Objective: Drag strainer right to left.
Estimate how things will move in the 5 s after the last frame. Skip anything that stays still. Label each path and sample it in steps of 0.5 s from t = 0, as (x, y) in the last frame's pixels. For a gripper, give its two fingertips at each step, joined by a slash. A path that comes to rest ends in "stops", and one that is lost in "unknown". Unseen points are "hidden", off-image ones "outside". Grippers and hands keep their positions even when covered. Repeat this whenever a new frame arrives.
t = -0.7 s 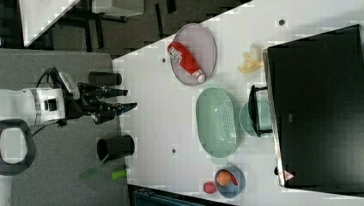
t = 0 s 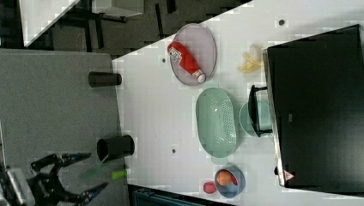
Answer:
green oval strainer: (216, 123) (216, 123) (216, 123) (216, 123) (208, 124) (199, 125) (191, 126) (181, 125) (172, 123) (165, 122) (159, 122)
black two-finger gripper: (91, 155)/(108, 183) (137, 136)/(149, 163) (183, 118)/(190, 142) (210, 107)/(215, 129) (201, 109)/(205, 131) (192, 112)/(195, 133) (182, 115)/(185, 135) (175, 113)/(177, 133) (168, 112)/(169, 131) (161, 109)/(162, 128) (156, 110)/(158, 128)

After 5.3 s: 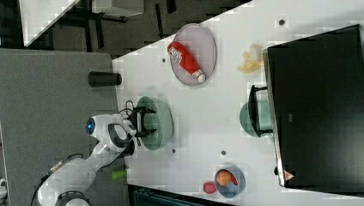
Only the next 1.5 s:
black two-finger gripper: (156, 112)/(157, 130) (149, 120)/(150, 139) (138, 127)/(140, 146) (92, 118)/(98, 139)

